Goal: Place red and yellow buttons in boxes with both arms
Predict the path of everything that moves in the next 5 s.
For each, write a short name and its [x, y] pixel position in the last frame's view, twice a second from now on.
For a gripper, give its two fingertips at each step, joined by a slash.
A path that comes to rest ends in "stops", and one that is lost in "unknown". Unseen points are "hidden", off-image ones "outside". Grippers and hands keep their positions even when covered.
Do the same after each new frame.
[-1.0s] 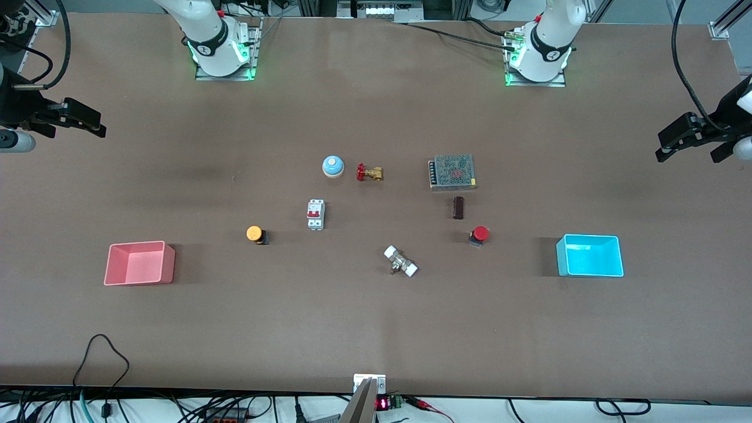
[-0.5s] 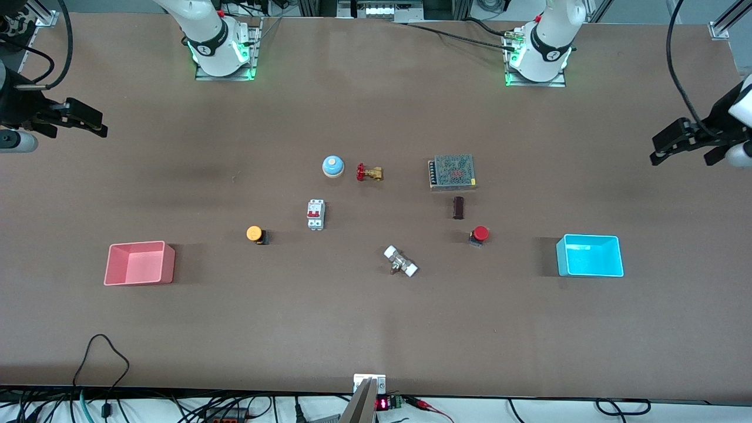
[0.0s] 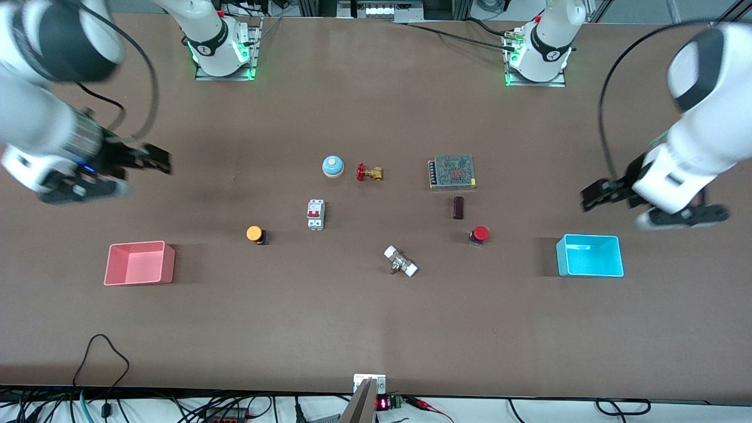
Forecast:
yellow push button: [256, 235] [256, 235] [256, 235] [256, 235] [256, 235] [256, 235] [233, 239] [198, 245] [163, 254] [137, 258] [130, 260]
red push button: [478, 236] [478, 236] [478, 236] [478, 236] hidden hidden hidden hidden [603, 237] [596, 243] [590, 248]
robot's left gripper: [586, 207]/[628, 204] [527, 235]/[563, 229] [488, 242]/[521, 235] [469, 245]/[500, 237] [466, 240]/[492, 233] [472, 238]/[485, 234] [502, 244]/[514, 241] [559, 242]/[573, 239] [594, 237]/[609, 236] [589, 249]/[602, 249] [586, 252]/[599, 251]
robot's right gripper: [124, 175]/[166, 170] [202, 215]/[238, 209] [225, 227]/[259, 224] [229, 233]/[262, 230] [234, 235]/[266, 232] [245, 234]/[266, 232] [247, 238]/[259, 237] [189, 244]/[203, 244] [153, 254]/[166, 254] [127, 260]/[140, 259] [126, 257]/[139, 256]

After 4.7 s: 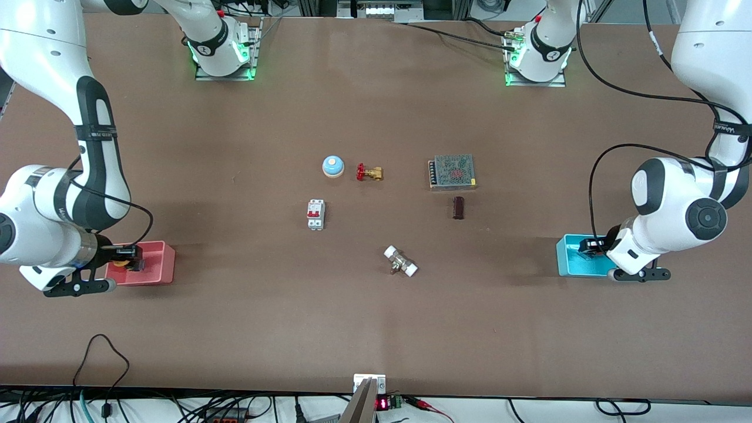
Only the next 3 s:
robot's left gripper: [586, 250]/[599, 250] [584, 254]/[600, 253] [589, 263]/[624, 262] [620, 241]/[661, 240] [640, 197]/[686, 195] [642, 166]/[691, 164] [660, 143]/[711, 142]
robot's right gripper: [122, 259]/[136, 258] [128, 256]/[141, 255] [131, 259]/[144, 258] [130, 261]/[150, 260] [98, 263]/[135, 260] [71, 236]/[114, 231] [62, 173]/[107, 170]

